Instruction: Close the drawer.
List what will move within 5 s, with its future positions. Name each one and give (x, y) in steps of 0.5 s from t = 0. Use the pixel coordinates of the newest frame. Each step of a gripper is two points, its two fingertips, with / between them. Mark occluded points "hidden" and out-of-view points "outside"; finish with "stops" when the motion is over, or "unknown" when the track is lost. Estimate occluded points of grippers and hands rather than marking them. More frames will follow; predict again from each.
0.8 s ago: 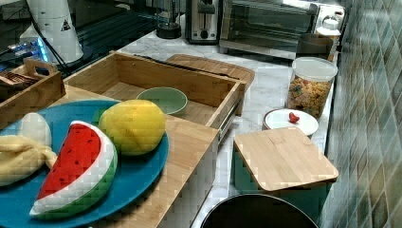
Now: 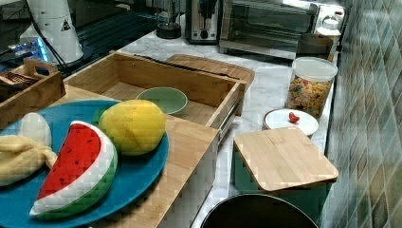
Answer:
wooden drawer with black handle: (156, 96) (156, 96) (156, 96) (156, 96) (156, 96) (156, 96) (145, 105) (133, 117) (119, 129) (108, 140) (108, 140)
black robot gripper: outside outside outside (209, 39)/(212, 38) (196, 53)/(199, 53) (183, 68)/(187, 68) (174, 79)/(178, 79) (167, 89)/(170, 89) (152, 101)/(156, 101) (140, 110)/(143, 110) (141, 109)/(145, 109)

